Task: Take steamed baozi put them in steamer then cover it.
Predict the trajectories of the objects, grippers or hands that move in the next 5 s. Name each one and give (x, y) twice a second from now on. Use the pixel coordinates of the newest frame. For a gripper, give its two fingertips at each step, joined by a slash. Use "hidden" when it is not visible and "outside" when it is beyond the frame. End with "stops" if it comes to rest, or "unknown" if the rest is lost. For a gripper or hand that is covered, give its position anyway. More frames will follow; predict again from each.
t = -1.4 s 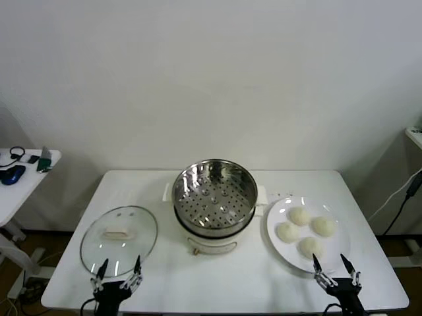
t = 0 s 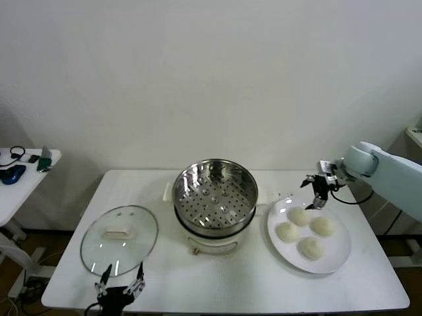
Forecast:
white baozi: (299, 216) (297, 210) (296, 204) (288, 188) (248, 171) (220, 178) (214, 180) stops
robot's right gripper: (305, 192)/(310, 213) (303, 202)/(310, 222) (302, 208)/(308, 224) (287, 174)/(296, 189) (233, 164)/(251, 174) (211, 175)/(229, 178) (205, 177)/(227, 181) (249, 152)/(270, 165) (296, 198)/(306, 222) (291, 218)/(297, 241) (289, 223)/(294, 241)

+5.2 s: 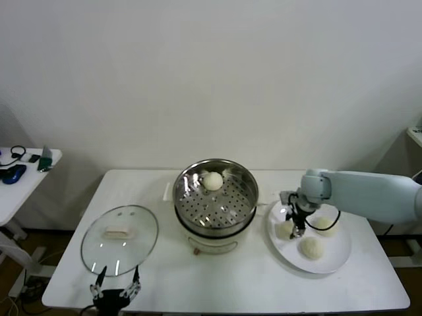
white baozi: (288, 230) (258, 218) (227, 207) (196, 196) stops
white baozi: (311, 248) (311, 248) (311, 248) (311, 248) (311, 248) (311, 248) (311, 248) (311, 248) (308, 240) (291, 201) (264, 191)
robot's right gripper: (291, 219)/(296, 237) (279, 163)/(284, 181) (218, 168)/(224, 186) (195, 187)/(200, 204) (198, 181)/(206, 202) (287, 185)/(298, 208) (314, 225)/(325, 250) (313, 234)/(321, 258) (309, 232)/(316, 251) (297, 194)/(308, 211) (237, 175)/(256, 186)

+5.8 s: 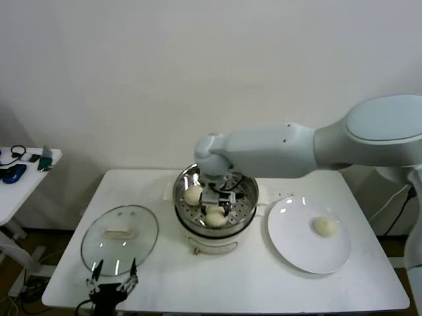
white baozi: (324, 226) (324, 226) (324, 226) (324, 226) (324, 226) (324, 220) (304, 211) (270, 203) (236, 194) (229, 193) (229, 194)
robot's right gripper: (208, 214)/(228, 216) (219, 187)/(244, 194) (307, 172)/(325, 193) (324, 202)/(336, 224) (326, 213)/(335, 235) (326, 217)/(333, 235) (310, 180)/(317, 197) (253, 162)/(260, 181) (232, 182)/(240, 199) (229, 185)/(239, 204) (244, 165)/(253, 188)

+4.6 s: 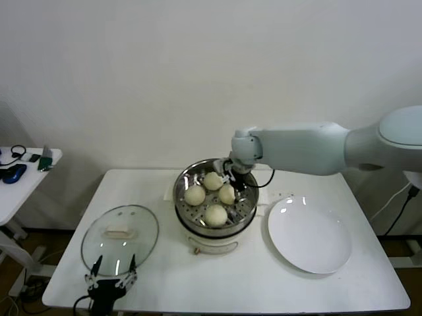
glass lid with white handle: (119, 240) (119, 240) (119, 240) (119, 240) (119, 240) (119, 240) (119, 240) (119, 240) (114, 238) (99, 197) (144, 196)
robot's left gripper: (104, 253)/(135, 252) (105, 250)/(137, 250) (103, 240)/(135, 240) (101, 223)/(133, 224) (88, 208)/(119, 216) (104, 221)/(118, 235) (111, 219)/(117, 233) (111, 216)/(113, 225) (111, 218)/(111, 219) (89, 179)/(90, 181) (146, 153)/(147, 155)
robot's right gripper: (229, 183)/(239, 203) (249, 160)/(255, 183) (269, 135)/(258, 156) (288, 145)/(268, 160) (319, 213)/(296, 220) (337, 236)/(311, 238) (348, 245)/(320, 244) (353, 249)/(324, 247) (354, 249)/(325, 247) (358, 250)/(328, 247) (363, 246)/(334, 244)

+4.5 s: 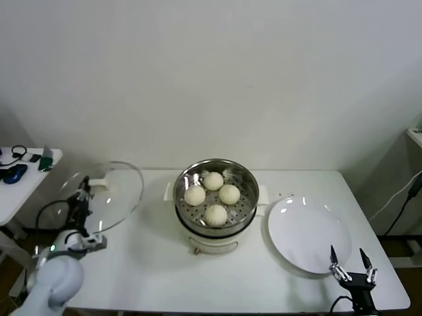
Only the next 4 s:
glass lid with white handle: (99, 197) (144, 196) (190, 194) (224, 192) (215, 192) stops
robot's left gripper: (89, 179)/(90, 181) (146, 153)/(147, 155) (205, 162)/(206, 164) (216, 166)/(217, 168) (209, 166)/(209, 168) (210, 168)/(210, 170) (212, 169)/(216, 184) (175, 164)/(197, 182) (113, 208)/(143, 212)
robot's right gripper: (358, 250)/(328, 247) (363, 246)/(334, 244) (362, 247)/(332, 244) (363, 250)/(334, 247) (363, 253)/(334, 250) (362, 253)/(333, 250) (359, 250)/(330, 247) (349, 246)/(320, 244) (338, 247)/(310, 247)

